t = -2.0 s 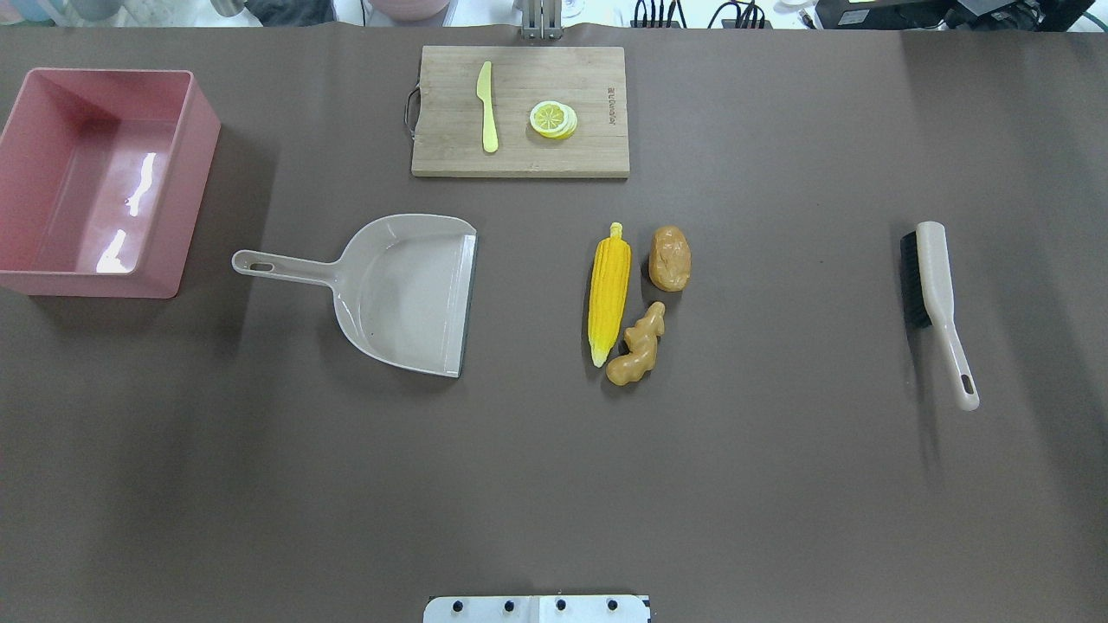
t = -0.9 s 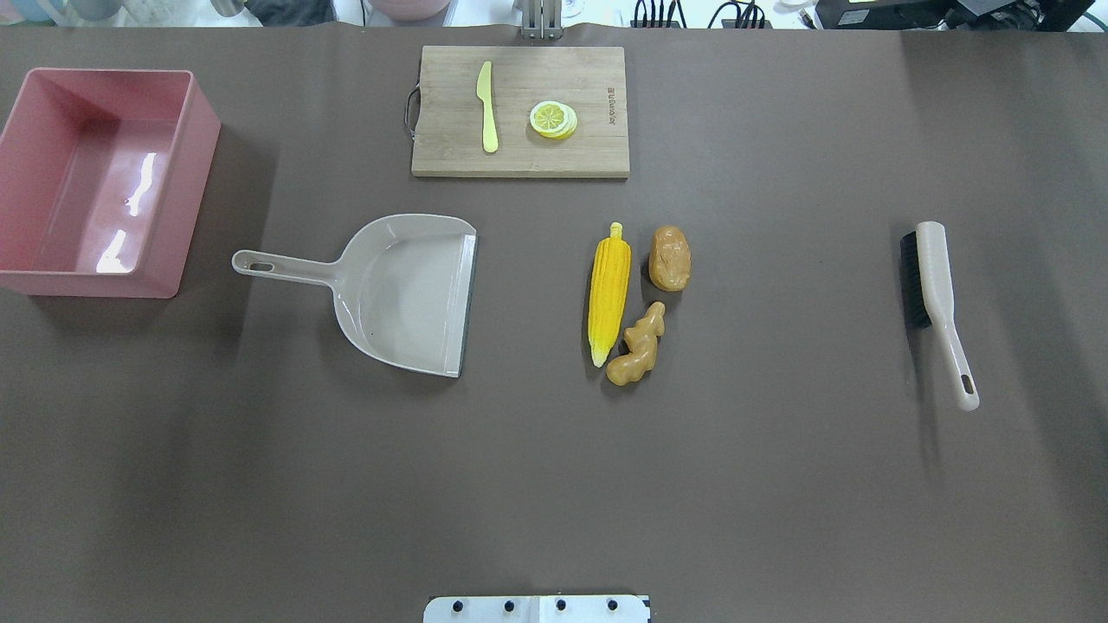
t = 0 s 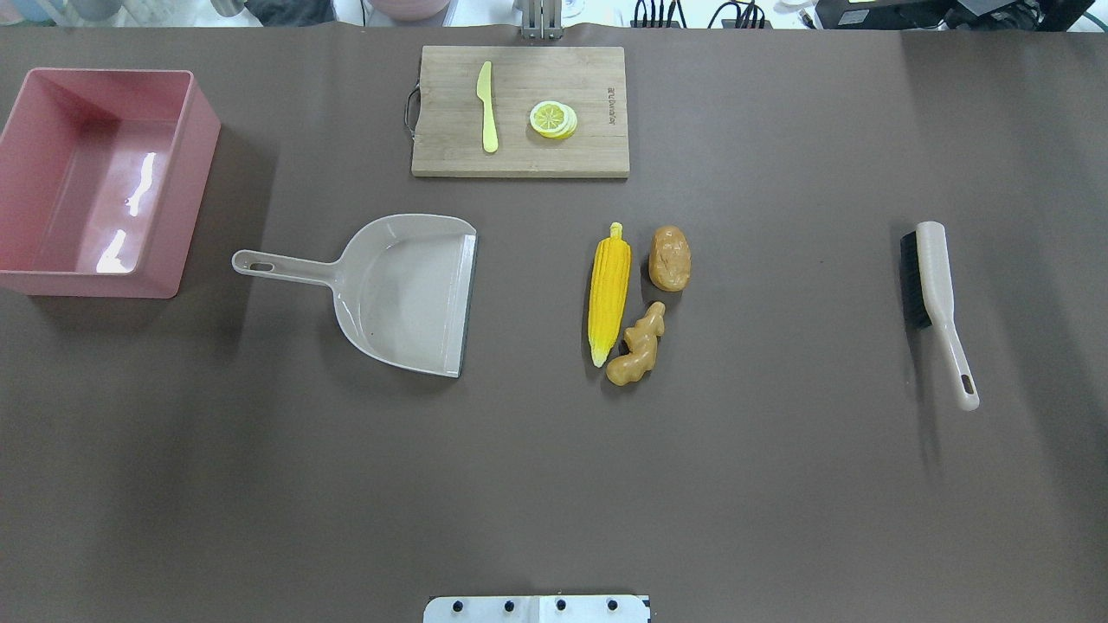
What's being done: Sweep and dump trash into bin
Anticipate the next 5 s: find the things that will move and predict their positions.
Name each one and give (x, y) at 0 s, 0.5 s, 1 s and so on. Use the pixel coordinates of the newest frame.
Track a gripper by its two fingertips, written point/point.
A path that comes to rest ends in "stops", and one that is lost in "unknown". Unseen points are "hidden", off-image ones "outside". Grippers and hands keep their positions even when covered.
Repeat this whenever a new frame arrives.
robot's left gripper: outside outside outside outside outside outside outside outside outside (27, 103)/(68, 151) (156, 135)/(187, 186)

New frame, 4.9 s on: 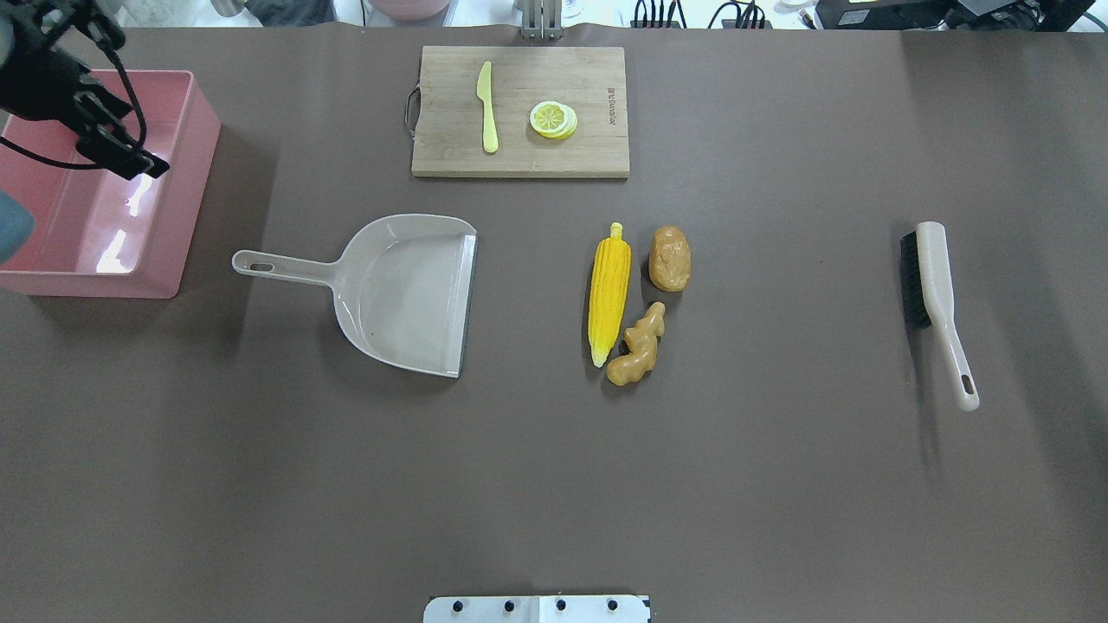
robot's left gripper: (126, 117)/(159, 170) (213, 169)/(245, 220) (236, 181)/(261, 236) (265, 215)/(281, 273) (264, 215)/(271, 278) (277, 222)/(280, 286) (300, 248)/(300, 309) (309, 247)/(309, 307) (313, 258)/(313, 310) (303, 268)/(300, 310) (285, 275)/(279, 319)

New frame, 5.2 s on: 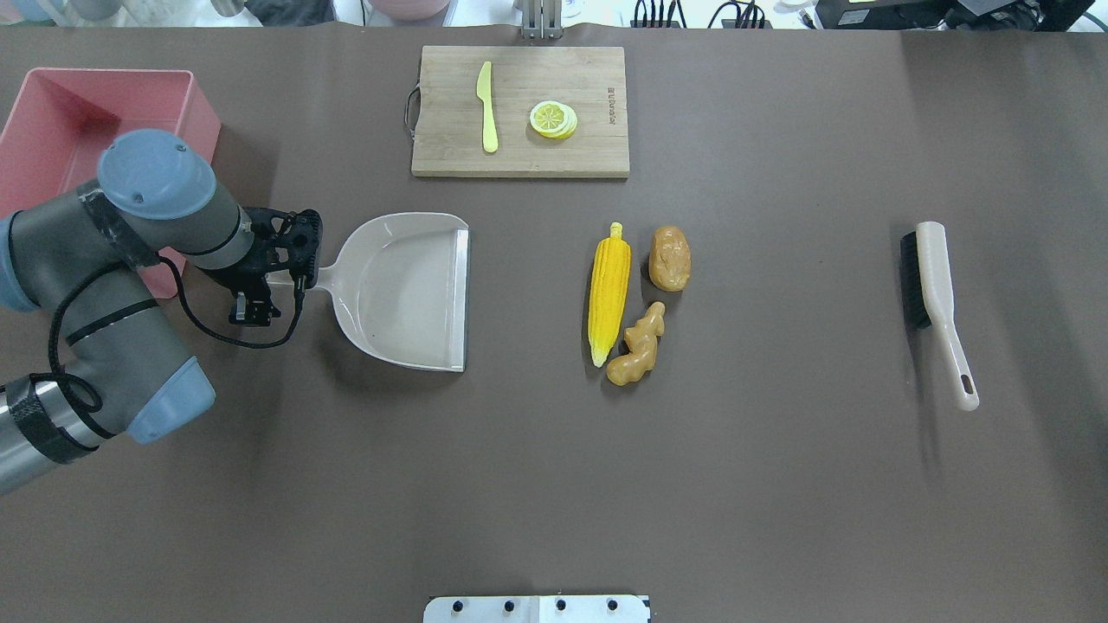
white dustpan: (388, 289) (388, 289) (388, 289) (383, 270) (384, 261) (386, 256) (388, 250) (390, 247) stops
robot's left gripper: (283, 276)/(278, 318) (284, 271)/(279, 311) (278, 264)/(274, 299) (266, 259)/(264, 281) (267, 250)/(266, 273) (268, 244)/(267, 268) (268, 241)/(267, 264) stops
robot's right gripper: outside outside outside outside outside outside (1097, 249)/outside (987, 265)/(1055, 265) (966, 311)/(1031, 314) (946, 333)/(1011, 338) (925, 357)/(987, 363)

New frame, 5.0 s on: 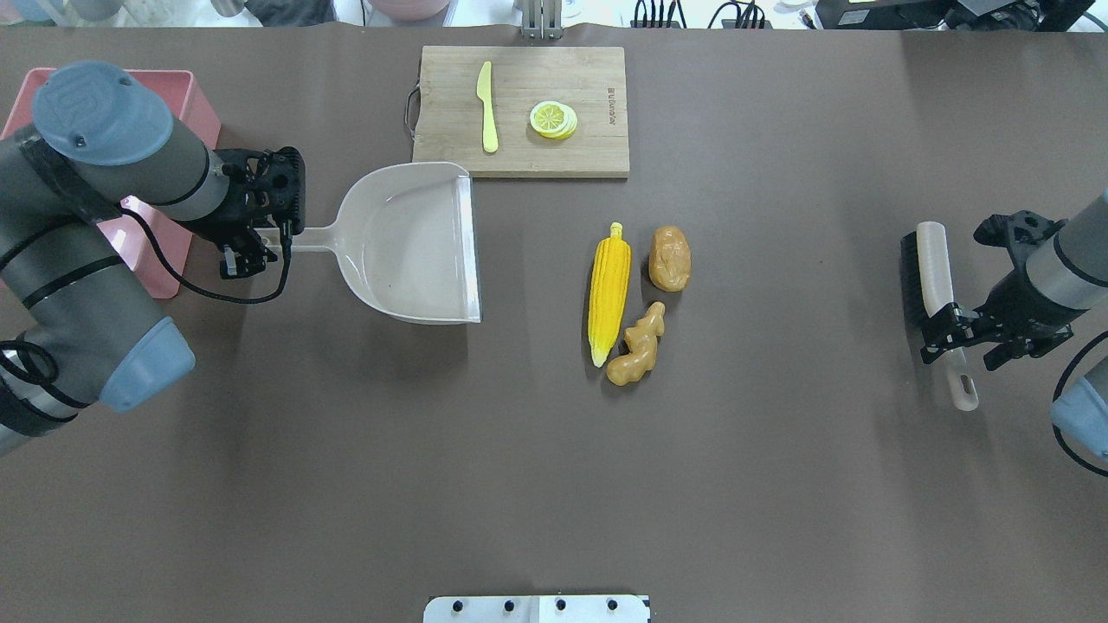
white dustpan: (396, 242) (396, 244) (402, 239) (428, 236) (461, 262) (489, 276) (502, 284) (509, 296) (516, 307) stops
white brush with black bristles: (937, 303) (935, 303) (935, 297) (915, 278) (888, 271) (857, 292) (828, 311) (820, 327) (807, 342) (778, 350) (751, 328)
robot's left gripper: (275, 238)/(274, 261) (274, 239)/(274, 262) (280, 237)/(280, 260) (306, 226)/(307, 249) (342, 256)/(343, 280) (369, 269)/(370, 293) (381, 274)/(381, 298) (393, 295)/(393, 319) stops
robot's right gripper: (925, 358)/(986, 364) (926, 377)/(954, 380) (930, 373)/(949, 375) (905, 351)/(923, 354) (878, 345)/(896, 349) (848, 366)/(867, 371) (821, 390)/(841, 394) (811, 414)/(831, 417) (803, 422)/(823, 425) (778, 430)/(799, 433) (747, 405)/(767, 407)

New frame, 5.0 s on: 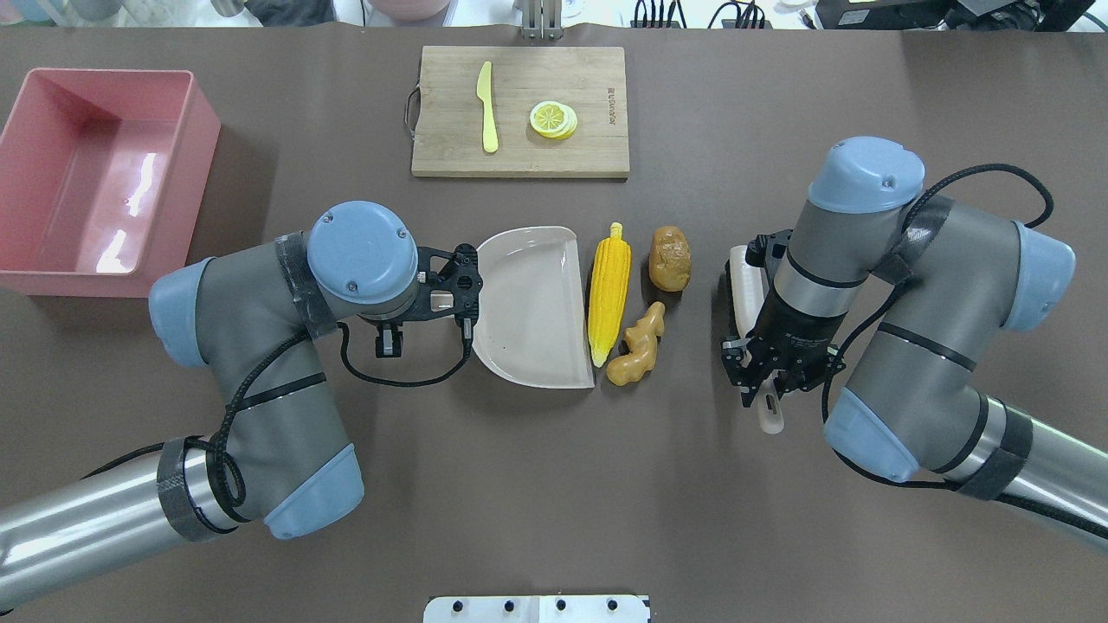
white brush with black bristles: (750, 327) (718, 332) (687, 337) (655, 342) (619, 344) (598, 329) (622, 301) (682, 275) (722, 270) stops
yellow corn cob: (608, 292) (604, 292) (601, 292) (597, 292) (579, 289) (543, 283) stops
brown potato: (670, 258) (662, 253) (653, 248) (647, 245) (646, 247) hidden hidden (646, 256) stops
ginger root: (639, 346) (637, 346) (635, 346) (626, 351) (603, 362) (597, 356) hidden (597, 350) stops
robot's right gripper: (746, 405)/(767, 407) (723, 415)/(743, 415) (685, 417)/(705, 416) (658, 422)/(677, 421) (620, 425)/(640, 424) (584, 415)/(605, 414) (608, 386)/(629, 387) (684, 347)/(704, 349) (717, 365)/(737, 367) (753, 345)/(773, 343) (742, 345)/(761, 341)

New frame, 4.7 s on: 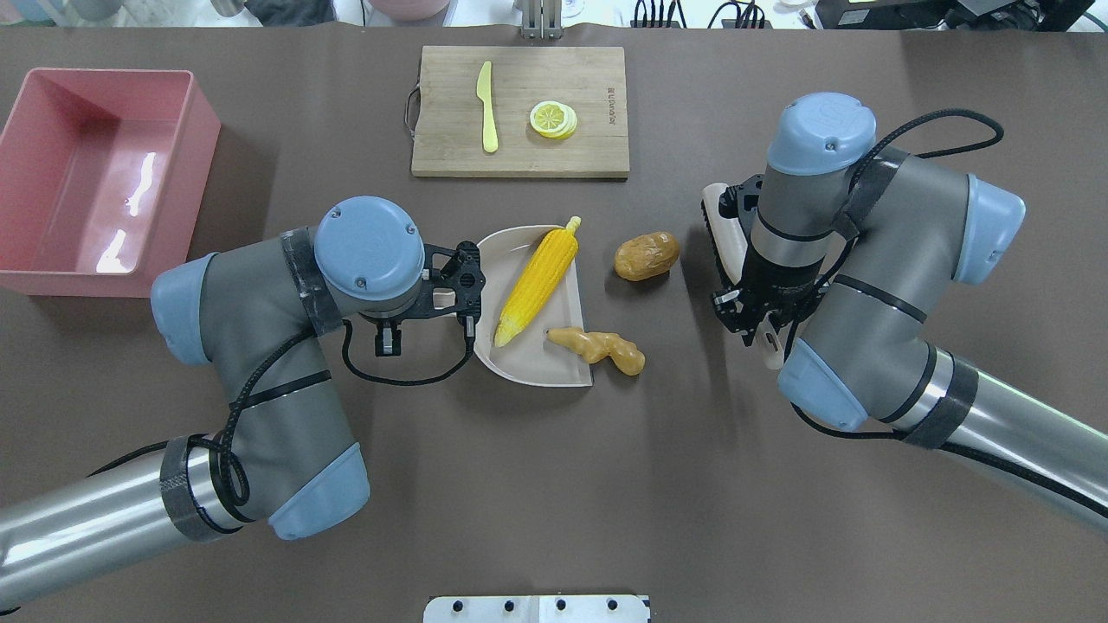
white brush with black bristles: (736, 268) (722, 281) (709, 294) (696, 306) (671, 308) (645, 311) (629, 319) (609, 325) (598, 328) (598, 310) (586, 315)
brown potato: (646, 256) (640, 258) (634, 260) (628, 261) (608, 266) (591, 278) (581, 296) (567, 306) (559, 317) (559, 321) (554, 330)
ginger root: (597, 350) (597, 350) (597, 350) (597, 350) (597, 350) (597, 350) (594, 353) (591, 366) (589, 367) stops
robot's right gripper: (748, 343)/(767, 340) (738, 346)/(757, 343) (726, 360)/(745, 356) (713, 384)/(731, 379) (683, 384)/(701, 378) (665, 393)/(683, 387) (640, 401)/(658, 396) (615, 412)/(634, 407) (603, 412)/(623, 407) (605, 394)/(625, 391) (574, 412)/(594, 411)

